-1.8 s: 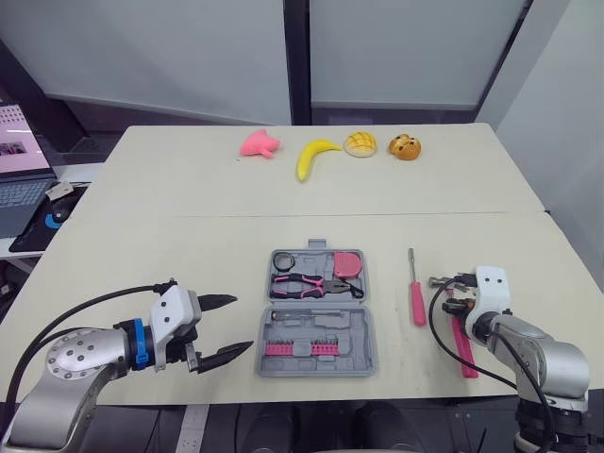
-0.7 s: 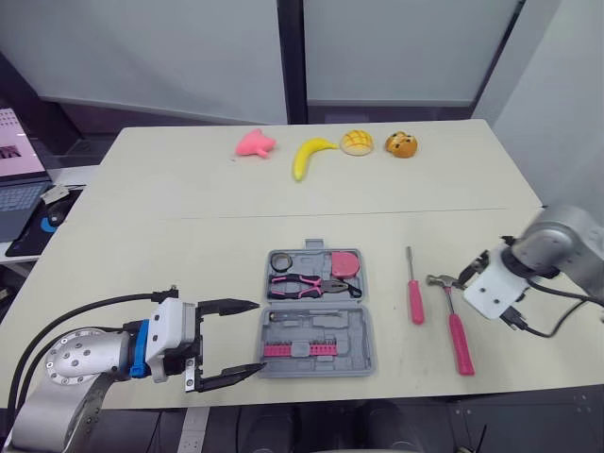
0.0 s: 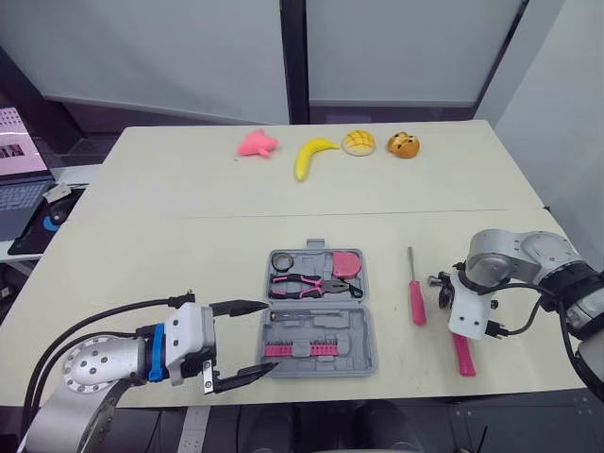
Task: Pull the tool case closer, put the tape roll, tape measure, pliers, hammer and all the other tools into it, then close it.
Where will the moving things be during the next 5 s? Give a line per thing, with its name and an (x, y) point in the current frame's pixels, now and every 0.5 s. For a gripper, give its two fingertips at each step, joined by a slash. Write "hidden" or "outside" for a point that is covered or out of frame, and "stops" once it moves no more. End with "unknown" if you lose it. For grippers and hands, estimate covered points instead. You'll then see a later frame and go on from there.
pink-handled hammer: (456, 325) (465, 324) (489, 317) (467, 302) (457, 290) (457, 290) (457, 290) (464, 288) (460, 279) (434, 278) (387, 299)
left gripper: (269, 305)/(279, 362) (272, 296)/(282, 351) (271, 301)/(281, 357) (277, 293)/(281, 350) (280, 289)/(286, 349) (274, 287)/(282, 345) (270, 284)/(278, 341) (269, 272)/(278, 328) (263, 283)/(269, 342) (254, 303)/(256, 363) (246, 311)/(247, 369)
right gripper: (441, 307)/(464, 305) (462, 310)/(468, 310) (491, 321)/(494, 314) (464, 313)/(471, 307) (456, 296)/(465, 288) (455, 295)/(476, 279) (456, 308)/(469, 293) (465, 309)/(473, 297) (466, 296)/(472, 287) (446, 289)/(450, 282) (400, 306)/(403, 299)

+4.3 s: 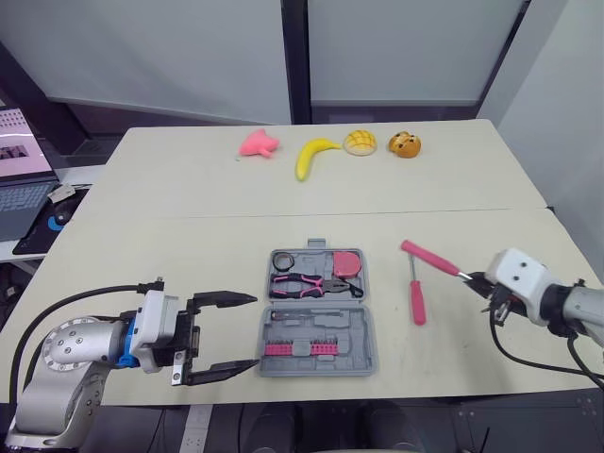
pink-handled hammer: (453, 270) (406, 291) (359, 312) (320, 329) (318, 330) stops
left gripper: (258, 299)/(260, 360) (250, 308)/(251, 367) (241, 316)/(242, 373) (235, 323)/(235, 377) (232, 323)/(233, 377) (230, 324)/(232, 377) (230, 320)/(234, 373) (232, 314)/(239, 365) (200, 316)/(214, 358) (168, 318)/(190, 351) (178, 303)/(200, 338)
right gripper: (464, 282)/(469, 275) (419, 299)/(422, 292) (373, 317)/(375, 310) (334, 330)/(335, 322) (323, 326)/(324, 316) (313, 322)/(313, 310) (314, 326)/(315, 315) (324, 335)/(326, 327) (390, 343)/(400, 324) (457, 351)/(474, 321) (449, 319)/(475, 293)

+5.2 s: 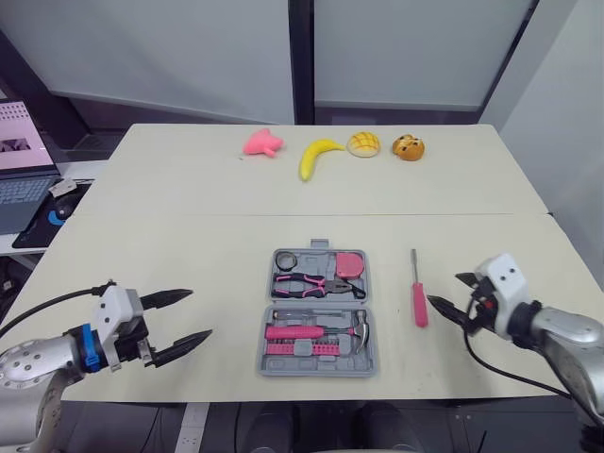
pink-handled screwdriver: (419, 293) (419, 292) (418, 293) (411, 305) (405, 316) (402, 321) (402, 321) (402, 321) (407, 314) (431, 321) (440, 320)
left gripper: (193, 292)/(212, 330) (231, 285)/(244, 331) (231, 294)/(243, 340) (232, 299)/(243, 346) (234, 303)/(243, 352) (242, 307)/(251, 358) (255, 311)/(263, 365) (264, 311)/(273, 365) (267, 306)/(277, 360) (271, 299)/(280, 352) (274, 294)/(282, 348)
right gripper: (427, 296)/(455, 276) (405, 290)/(425, 276) (409, 296)/(416, 288) (401, 296)/(416, 291) (393, 296)/(415, 293) (391, 303)/(416, 301) (393, 316)/(418, 311) (389, 321)/(414, 319) (400, 315)/(408, 316) (427, 324)/(432, 319) (437, 324)/(444, 313)

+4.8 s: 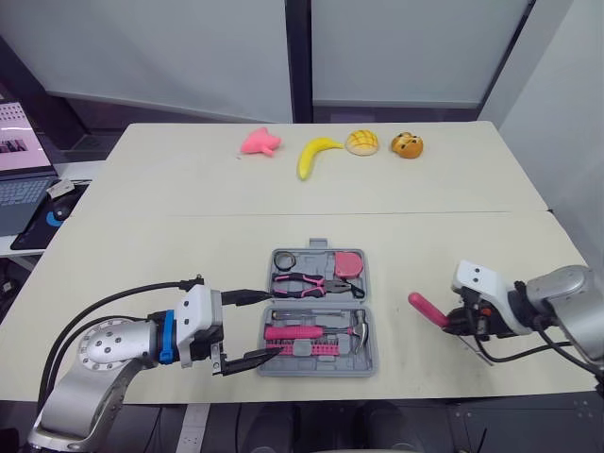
pink-handled screwdriver: (445, 325) (433, 313) (423, 304) (422, 304) (416, 286) (378, 308) (333, 353) (319, 361) (313, 363) stops
left gripper: (273, 294)/(282, 348) (275, 293)/(282, 347) (277, 292)/(282, 347) (278, 293)/(281, 350) (262, 295)/(267, 349) (236, 315)/(240, 369) (218, 338)/(219, 394) (219, 344)/(221, 399) (220, 342)/(223, 397) (221, 339)/(224, 394) (219, 331)/(225, 383)
right gripper: (443, 329)/(446, 320) (428, 317)/(440, 302) (416, 307)/(434, 289) (412, 306)/(428, 294) (412, 290)/(418, 280) (378, 314)/(381, 305) (333, 357)/(334, 350) (318, 365)/(319, 357) (305, 363)/(308, 352) (301, 364)/(306, 354) (312, 355)/(315, 348)

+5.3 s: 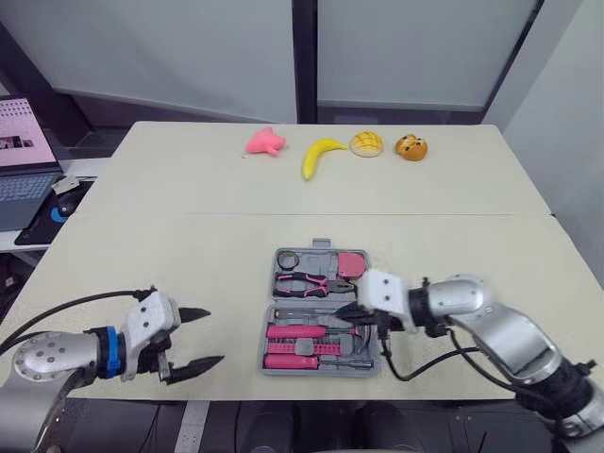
pink-handled hammer: (316, 331) (316, 331) (316, 331) (318, 342) (319, 353) (321, 362) (322, 357) (323, 354) stops
pink-handled screwdriver: (311, 363) (311, 363) (311, 363) (313, 376) (315, 389) (317, 398) (318, 394) (319, 389) stops
grey tool case: (318, 312) (318, 312) (318, 312) (319, 322) (321, 333) (322, 340) (323, 337) stops
black tape roll: (285, 260) (285, 260) (285, 260) (285, 269) (284, 277) (284, 283) (286, 280) stops
pink tape measure: (349, 264) (349, 264) (349, 264) (350, 272) (351, 279) (351, 285) (353, 283) stops
pink and black pliers: (311, 285) (311, 285) (311, 285) (311, 294) (311, 303) (312, 310) (313, 307) stops
left gripper: (211, 312)/(225, 356) (250, 297)/(252, 303) (265, 302)/(266, 306) (268, 312)/(269, 315) (271, 322)/(272, 325) (274, 329)/(275, 331) (275, 325)/(276, 328) (277, 321)/(277, 324) (277, 320)/(277, 323) (282, 327)/(283, 331) (296, 349)/(297, 353)
right gripper: (334, 314)/(339, 310) (383, 305)/(386, 301) (361, 304)/(364, 301) (364, 313)/(367, 310) (366, 321)/(369, 319) (368, 328)/(371, 325) (369, 326)/(371, 323) (370, 324)/(372, 321) (370, 322)/(372, 320) (376, 322)/(378, 319) (390, 324)/(392, 320)

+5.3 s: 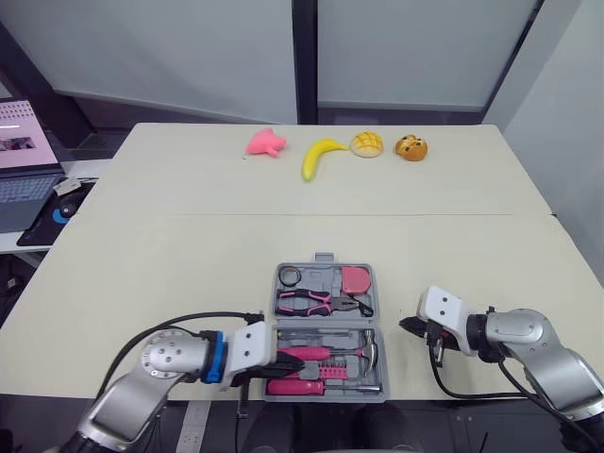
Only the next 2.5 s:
black tape roll: (288, 276) (288, 276) (288, 276) (288, 276) (278, 274) (272, 275)
left gripper: (304, 361)/(305, 366) (312, 368)/(312, 372) stops
right gripper: (398, 325)/(401, 321) (401, 319)/(403, 315) (381, 304)/(384, 300) (354, 287)/(359, 283) (334, 291)/(345, 286) (330, 274)/(342, 251)

